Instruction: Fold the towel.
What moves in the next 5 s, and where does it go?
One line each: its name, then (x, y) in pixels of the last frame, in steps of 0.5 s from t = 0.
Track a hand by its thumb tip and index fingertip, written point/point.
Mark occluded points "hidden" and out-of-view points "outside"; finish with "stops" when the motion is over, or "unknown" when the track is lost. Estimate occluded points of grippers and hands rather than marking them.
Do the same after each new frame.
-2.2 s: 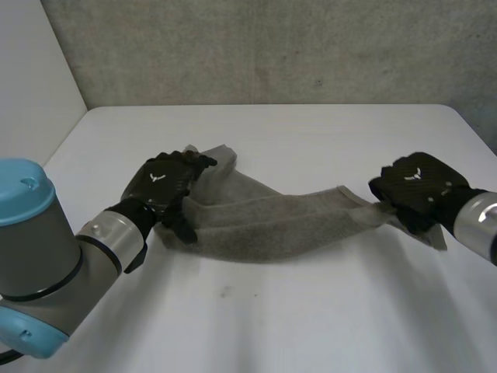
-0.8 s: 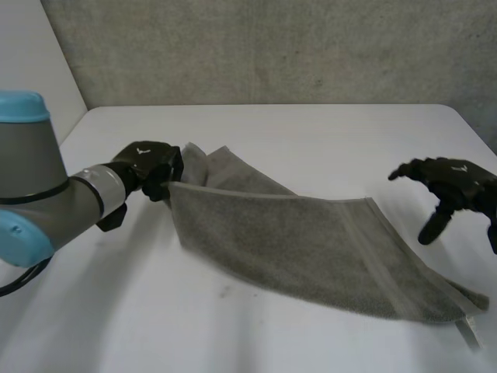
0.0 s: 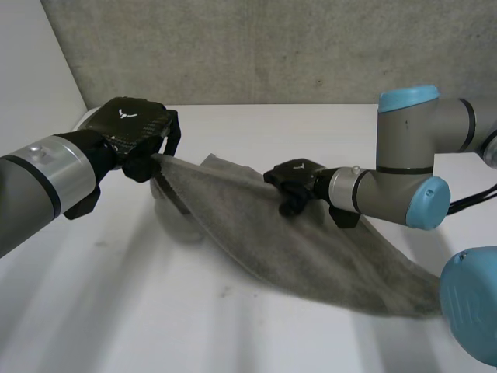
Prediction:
grey towel: (289, 233) (268, 66) (287, 154) (315, 186) (343, 216) (353, 225) (325, 200) (278, 239) (265, 234) (261, 214) (257, 194)
left robot hand: (153, 168)/(169, 155) outside (157, 199)/(172, 174) (215, 190)/(241, 117) (256, 210)/(283, 153) (264, 198)/(281, 167) (184, 148)/(199, 124) (158, 200)/(175, 178) (161, 220)/(178, 199) (166, 225)/(184, 206) (171, 231)/(189, 212)
right robot hand: (286, 211)/(269, 180) outside (342, 167)/(325, 151) (335, 173)/(312, 154) (360, 173)/(331, 146) (367, 174)/(337, 146) (385, 157)/(359, 134) (377, 206)/(354, 188) (370, 227)/(344, 203) (364, 237)/(336, 203) (358, 247)/(327, 204)

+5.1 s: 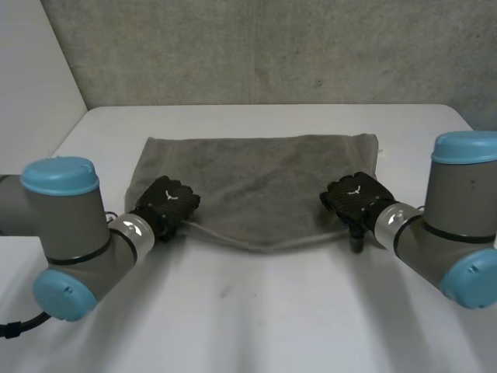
grey towel: (256, 190) (266, 190) (270, 190) (270, 189) (270, 189) (269, 189) (269, 190) (268, 190) (265, 187) (264, 189) (276, 192)
left robot hand: (172, 232)/(190, 214) (167, 203)/(184, 184) (164, 193)/(181, 173) (165, 196)/(182, 176) (166, 199)/(183, 180) (168, 202)/(184, 183) (169, 205)/(184, 186) (169, 206)/(185, 188) (169, 207)/(185, 189) (171, 221)/(188, 199) (169, 246)/(185, 217)
right robot hand: (356, 249)/(325, 204) (365, 254)/(343, 204) (378, 249)/(360, 210) (382, 239)/(366, 209) (385, 227)/(370, 207) (391, 234)/(373, 208) (396, 246)/(376, 212) (395, 241)/(380, 213) (393, 223)/(381, 202) (404, 204)/(393, 188) (443, 197)/(433, 179)

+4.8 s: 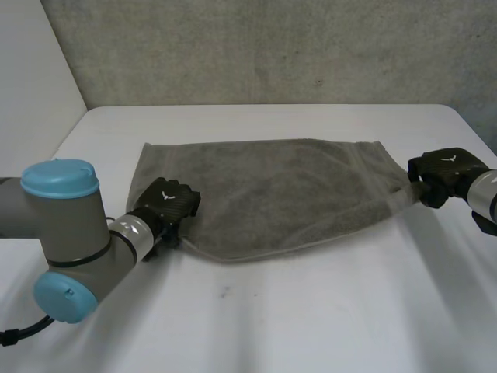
grey towel: (266, 194) (291, 189) (299, 192) (305, 225) (309, 233) (312, 225) (311, 225) (321, 226) (371, 231) (326, 233) (299, 235)
left robot hand: (174, 242)/(193, 214) (161, 250)/(173, 223) (144, 237)/(157, 219) (126, 241)/(146, 220) (137, 221)/(157, 201) (164, 195)/(181, 170) (166, 200)/(194, 146) (164, 204)/(192, 143) (161, 207)/(191, 145) (152, 212)/(182, 146) (153, 211)/(182, 143)
right robot hand: (425, 199)/(413, 181) (471, 194)/(464, 176) (474, 205)/(464, 187) outside outside (453, 192)/(443, 170) (463, 194)/(447, 145) (483, 252)/(458, 214) outside (237, 235)/(224, 213) (231, 269)/(203, 244)

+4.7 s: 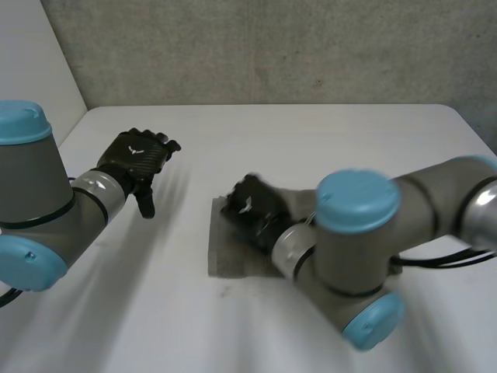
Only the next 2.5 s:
grey towel: (299, 233) (299, 235) (299, 236) (285, 236) (273, 239) (263, 241)
left robot hand: (148, 214)/(178, 147) (156, 209)/(184, 140) (223, 210)/(252, 134) (197, 219)/(223, 143) (220, 214)/(243, 138) (248, 207)/(269, 131)
right robot hand: (237, 235)/(224, 213) (228, 292)/(189, 264) (370, 235)/(335, 186) (332, 222)/(311, 192) (325, 226)/(305, 177) (325, 232)/(304, 162)

